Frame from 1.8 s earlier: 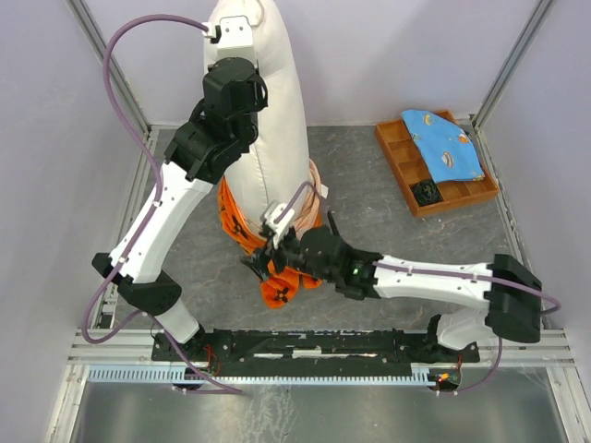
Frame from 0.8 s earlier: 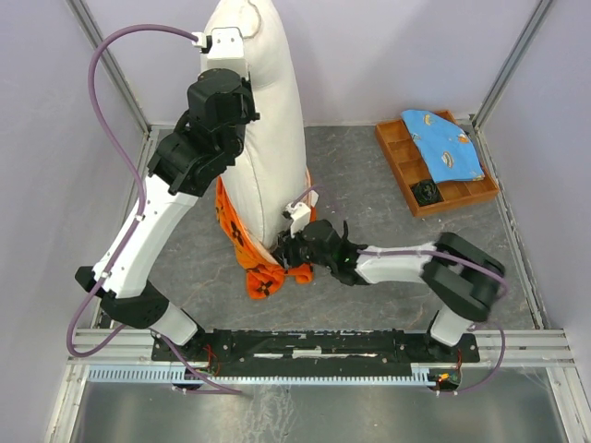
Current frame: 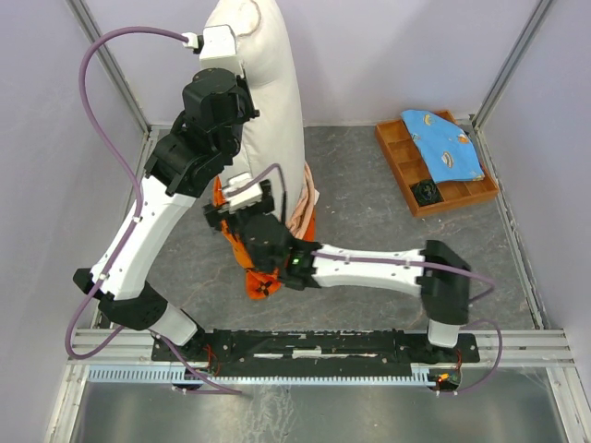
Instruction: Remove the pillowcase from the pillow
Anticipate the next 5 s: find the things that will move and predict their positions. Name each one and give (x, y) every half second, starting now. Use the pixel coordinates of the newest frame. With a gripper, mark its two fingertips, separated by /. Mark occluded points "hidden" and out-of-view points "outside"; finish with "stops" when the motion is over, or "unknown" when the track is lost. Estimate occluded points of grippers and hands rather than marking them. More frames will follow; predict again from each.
white pillow: (260, 117) (265, 117) (253, 106) (254, 108) (254, 109) (253, 109) (252, 108) (291, 102) (330, 101) (327, 134) (323, 162)
orange patterned pillowcase: (267, 239) (272, 240) (291, 207) (291, 216) (292, 222) (290, 225) (280, 228) (276, 214) (273, 204) (283, 248) (293, 286)
robot's left gripper: (238, 84)/(240, 84) (242, 86)/(244, 86) (244, 85)/(246, 85) (242, 85)/(244, 84) (246, 84)/(248, 83) (251, 84)/(253, 83) (253, 82)/(255, 82) (256, 87)/(258, 86) (213, 99)/(254, 96) (244, 129)/(267, 125) (261, 180)/(279, 175)
robot's right gripper: (213, 195)/(248, 180) (232, 163)/(264, 153) (274, 171)/(308, 163) (284, 166)/(313, 148) (260, 156)/(283, 133) (249, 149)/(277, 131) (234, 140)/(265, 128) (257, 123)/(260, 123) (341, 145)/(341, 145) (350, 175)/(350, 175) (345, 177)/(345, 177)

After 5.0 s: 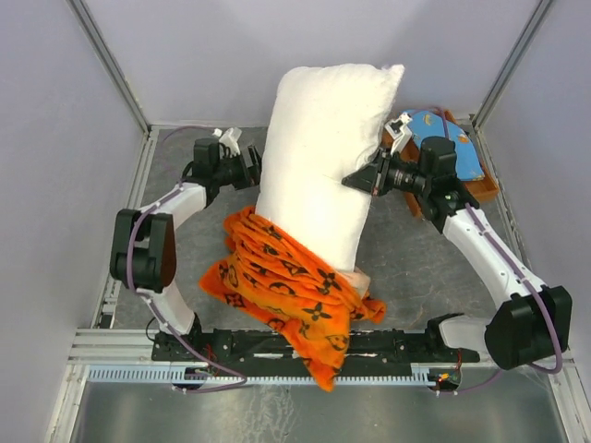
white pillow: (323, 164) (323, 139) (323, 114) (322, 107) (349, 106) (391, 132) (411, 150) (412, 152) (415, 149) (421, 145) (414, 157)
orange patterned pillowcase: (291, 288) (315, 264) (340, 241) (346, 233) (344, 233) (323, 227) (315, 225) (320, 228) (314, 224) (310, 223) (267, 238)
robot's left gripper: (262, 180)/(280, 175) (219, 110)/(247, 102) (260, 180)/(287, 180) (284, 218)/(293, 216) (275, 226)/(275, 226) (232, 185)/(242, 179) (250, 230)/(274, 219) (283, 223)/(302, 211) (290, 220)/(290, 220) (235, 243)/(235, 243) (162, 224)/(162, 224)
robot's right gripper: (345, 180)/(345, 180) (346, 130)/(346, 130) (351, 115)/(351, 115) (355, 111)/(355, 111) (392, 111)/(392, 111) (406, 152)/(406, 152) (424, 163)/(424, 163) (419, 162)/(419, 162) (417, 160)/(417, 160) (441, 149)/(441, 149) (453, 146)/(453, 146)

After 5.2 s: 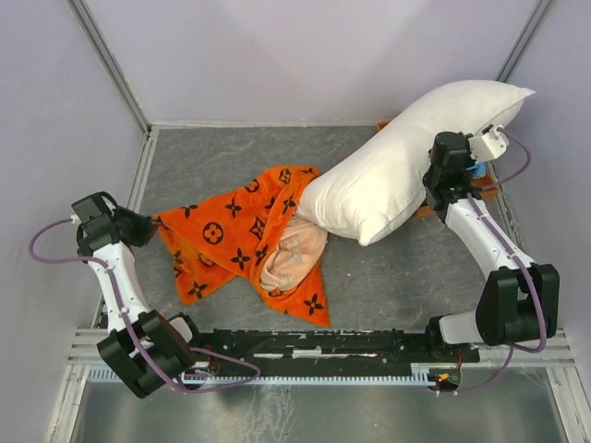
white pillow: (412, 161) (386, 156) (355, 121) (317, 91) (252, 101) (175, 172) (194, 199) (188, 205) (156, 208) (155, 209) (151, 209)
orange patterned pillowcase: (252, 243) (255, 243) (251, 251) (274, 259) (305, 272) (305, 277) (313, 274) (305, 269) (284, 269) stops
robot's left gripper: (158, 223)/(158, 223) (203, 203)/(229, 187) (256, 233)/(257, 232) (312, 255)/(312, 255) (364, 276)/(364, 276) (348, 253)/(366, 267) (329, 226)/(356, 240) (243, 226)/(268, 214) (179, 218)/(205, 198) (251, 182)/(282, 180) (210, 183)/(237, 175)
robot's right gripper: (453, 143)/(453, 143) (412, 129)/(412, 129) (370, 82)/(370, 82) outside (232, 77)/(232, 77) (180, 110)/(196, 113) (307, 36)/(328, 50) (373, 34)/(396, 50) (357, 93)/(381, 109) (362, 196)/(387, 207) (347, 232)/(373, 239)

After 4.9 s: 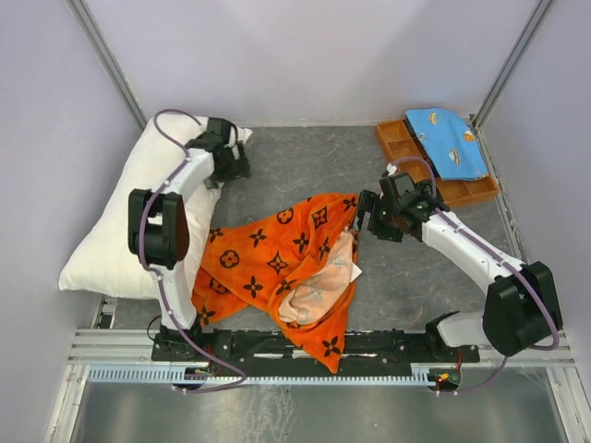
orange patterned pillowcase: (284, 269) (284, 269) (284, 269) (283, 253) (281, 238) (279, 224) (279, 224) (278, 214) (276, 149) (279, 141) (283, 133)
robot's left gripper: (220, 186)/(247, 178) (263, 172)/(291, 173) (307, 195)/(333, 198) (313, 208)/(313, 208) (244, 173)/(244, 173) (213, 205)/(213, 205) (212, 204)/(212, 204) (212, 183)/(212, 183) (181, 132)/(181, 132) (159, 107)/(159, 107) (203, 94)/(203, 94)
robot's right gripper: (349, 230)/(375, 236) (339, 256)/(365, 261) (337, 270)/(362, 278) (341, 264)/(341, 264) (335, 192)/(364, 182) (349, 209)/(365, 217) (342, 206)/(348, 213) (337, 202)/(337, 202) (386, 117)/(386, 117) (402, 80)/(402, 80) (391, 75)/(391, 75)

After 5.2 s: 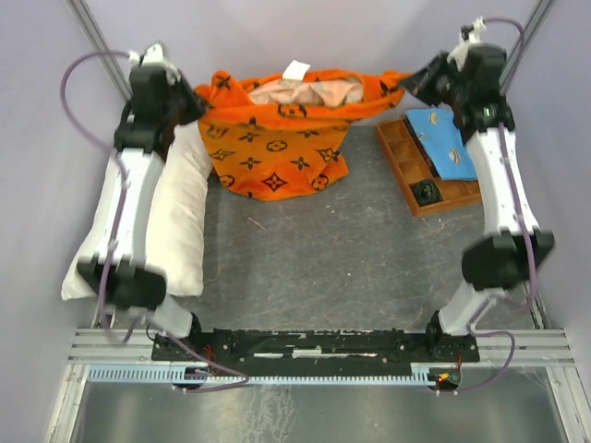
orange patterned pillowcase: (284, 130) (294, 217) (294, 217) (293, 216) (294, 214) (297, 212) (297, 214) (297, 214) (297, 214) (297, 214) (305, 210)
robot's left gripper: (203, 103)/(203, 103) (199, 206)/(226, 194) (254, 209)/(280, 209) (253, 218)/(253, 218) (242, 147)/(242, 147) (218, 231)/(247, 228) (210, 210)/(234, 203) (212, 200)/(236, 195) (213, 201)/(237, 196) (211, 201)/(239, 195) (232, 206)/(261, 203)
robot's right gripper: (400, 83)/(400, 83) (382, 188)/(398, 200) (344, 209)/(362, 210) (356, 209)/(356, 209) (355, 166)/(355, 166) (351, 225)/(377, 227) (357, 188)/(378, 193) (366, 184)/(384, 183) (366, 195)/(382, 192) (365, 194)/(373, 193) (385, 183)/(385, 183)

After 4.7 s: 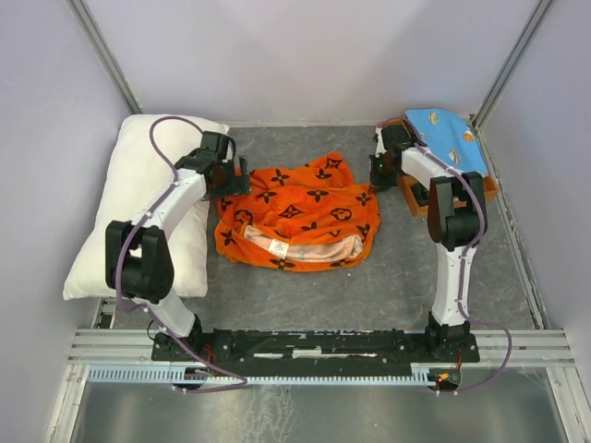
orange patterned pillowcase: (297, 214) (312, 207) (318, 206) (319, 210) (320, 224) (314, 225) (312, 225) (312, 225) (309, 204) (302, 165) (296, 126)
robot's left gripper: (219, 198)/(248, 194) (235, 213)/(262, 209) (254, 217)/(263, 215) (257, 202)/(257, 202) (234, 263)/(264, 260) (237, 224)/(258, 212) (241, 240)/(260, 229) (251, 234)/(261, 227) (249, 244)/(260, 237) (252, 230)/(252, 230) (193, 52)/(193, 52)
robot's right gripper: (371, 192)/(371, 192) (402, 144)/(402, 144) (392, 173)/(392, 173) (393, 167)/(393, 167) (398, 175)/(398, 175) (392, 177)/(392, 177) (386, 177)/(386, 177) (385, 177)/(385, 177) (385, 177)/(385, 177) (386, 175)/(386, 175) (427, 67)/(427, 67)

